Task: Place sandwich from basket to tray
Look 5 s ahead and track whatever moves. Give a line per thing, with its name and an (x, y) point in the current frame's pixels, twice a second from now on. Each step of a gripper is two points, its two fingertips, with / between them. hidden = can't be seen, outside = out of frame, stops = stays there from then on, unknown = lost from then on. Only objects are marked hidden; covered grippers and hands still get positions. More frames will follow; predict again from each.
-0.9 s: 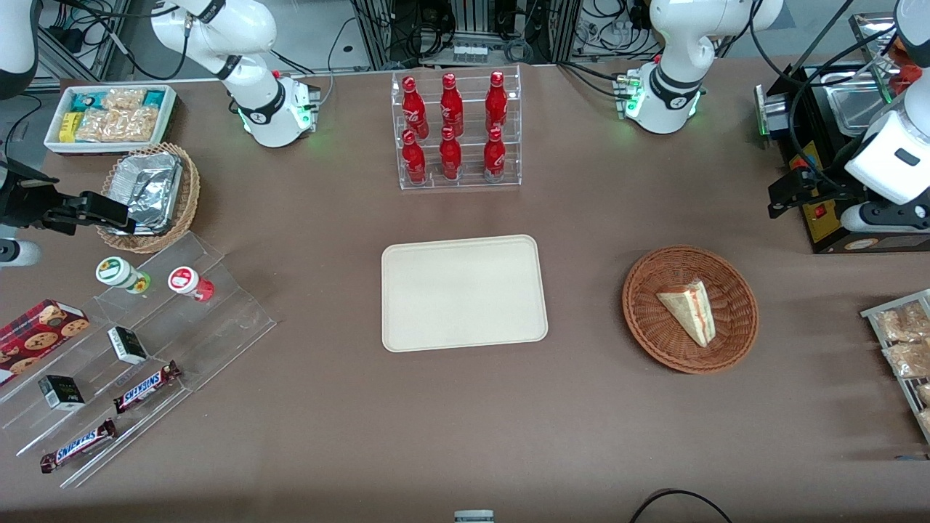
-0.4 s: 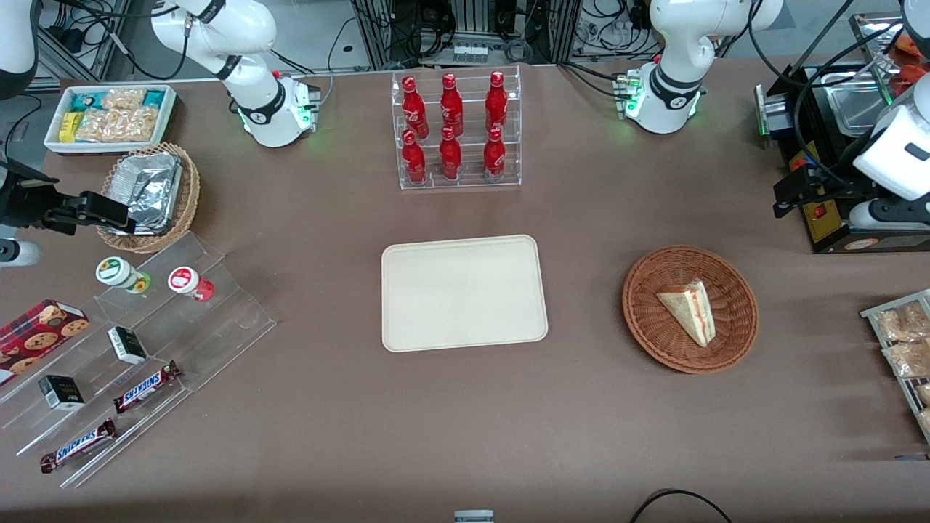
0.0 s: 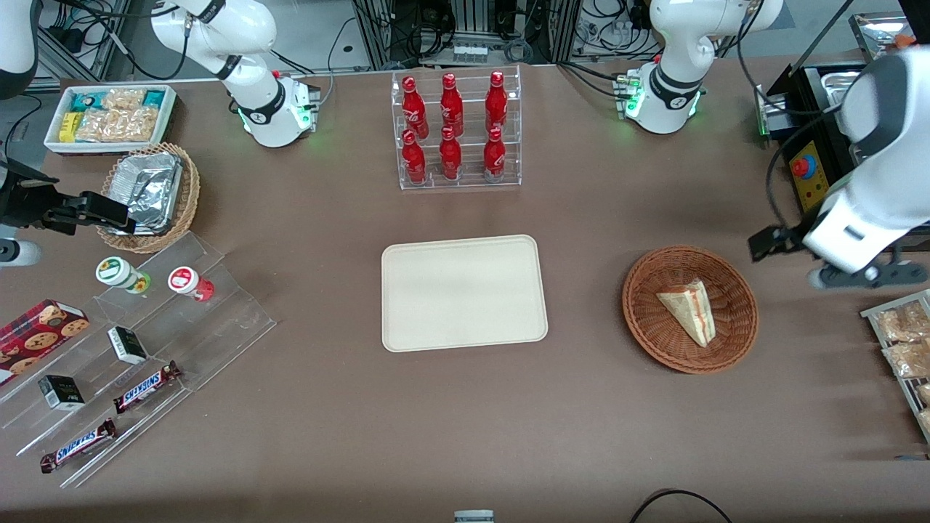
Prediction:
triangular sandwich: (690, 311) (690, 311) (690, 311) (690, 311) (690, 313) (690, 315) (627, 311) (525, 302) (493, 296) (470, 290) (465, 287)
gripper: (755, 257)/(811, 254) (715, 300)/(757, 286) (695, 312)/(730, 293) (676, 309)/(710, 293) (682, 306)/(696, 299) (690, 304)/(699, 300) (620, 290)/(628, 288) (517, 279)/(524, 278) (475, 275)/(481, 276) (466, 274)/(472, 275) (462, 271)/(468, 271)

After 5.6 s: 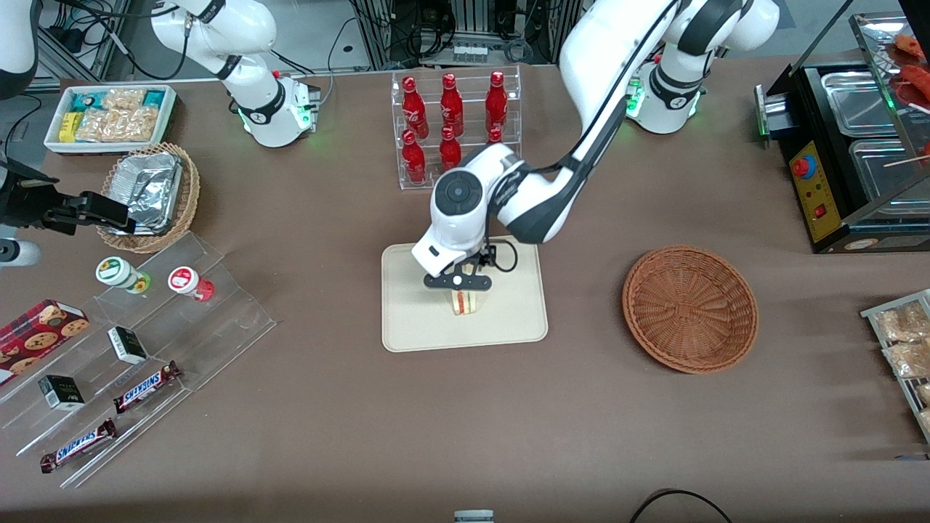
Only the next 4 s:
gripper: (443, 266)/(477, 267) (486, 247)/(533, 243) (582, 248)/(636, 239) (703, 238)/(762, 233) (773, 223)/(834, 221) (781, 221)/(842, 219) (770, 220)/(830, 221) (771, 204)/(832, 206) (767, 203)/(829, 206)

